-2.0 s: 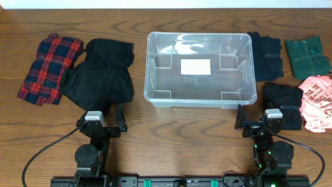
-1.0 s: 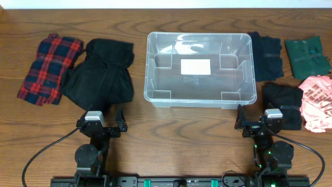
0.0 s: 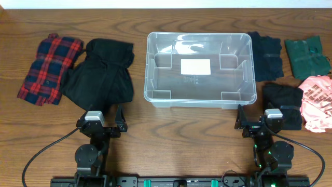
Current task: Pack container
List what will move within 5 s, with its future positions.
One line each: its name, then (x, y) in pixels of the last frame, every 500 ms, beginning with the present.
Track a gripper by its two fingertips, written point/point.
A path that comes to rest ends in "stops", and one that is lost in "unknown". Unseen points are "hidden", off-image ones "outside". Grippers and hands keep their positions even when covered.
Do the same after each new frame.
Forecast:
robot's right gripper: (239, 105)/(267, 104) (239, 105)/(267, 104) (252, 96)/(284, 96) (275, 68)/(316, 70) (296, 23)/(331, 23) (301, 41)/(327, 46) (287, 48)/(308, 52) (265, 56)/(287, 58) (262, 63)/(283, 65) (267, 63)/(274, 65) (275, 62)/(275, 62)

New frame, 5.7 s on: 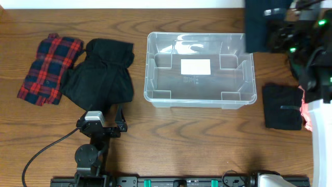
folded navy garment: (265, 23) (198, 40) (170, 59) (169, 66) (171, 69) stops
robot's right gripper: (265, 24)/(266, 24) (194, 48)/(194, 49) (172, 63)/(172, 63) (171, 67)/(173, 67) (162, 67)/(181, 65) (193, 45)/(217, 44) (276, 52)/(305, 63) (286, 69)/(312, 83) (284, 78)/(308, 92) (287, 78)/(311, 92) (303, 82)/(324, 100)

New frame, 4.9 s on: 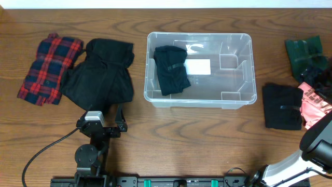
folded green garment: (307, 57) (307, 57) (307, 57) (307, 57) (307, 57) (307, 57) (308, 57) (315, 53) (307, 27) (238, 39) (205, 49)
robot's right gripper: (302, 82)/(325, 99) (303, 76)/(324, 94) (313, 61)/outside (327, 50)/outside (317, 59)/outside (314, 56)/outside (313, 63)/(318, 65) outside (320, 21)/(322, 22) (232, 35)/(233, 36) (206, 45)/(208, 46)

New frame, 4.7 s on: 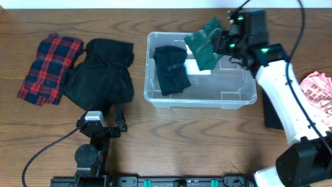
folded green garment: (205, 44) (204, 54) (202, 63) (206, 64) (210, 64) (210, 61) (210, 66) stops
robot's right gripper: (213, 40)/(215, 40) (207, 50)/(209, 51) (207, 57)/(209, 58) (208, 70)/(210, 69) (214, 57)/(215, 55) (212, 54)/(214, 53) (206, 58)/(222, 40) (215, 59)/(215, 59) (216, 67)/(216, 67) (213, 78)/(213, 78) (217, 76)/(217, 76)

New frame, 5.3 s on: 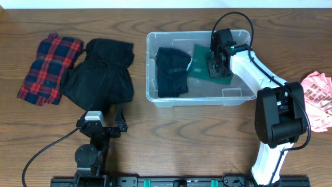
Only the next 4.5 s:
robot's right gripper: (217, 70)/(217, 70) (218, 78)/(218, 78) (218, 77)/(218, 77) (217, 73)/(217, 73) (222, 71)/(222, 71) (219, 75)/(219, 75) (219, 78)/(219, 78) (218, 73)/(218, 73) (217, 70)/(221, 70) (216, 52)/(222, 51)

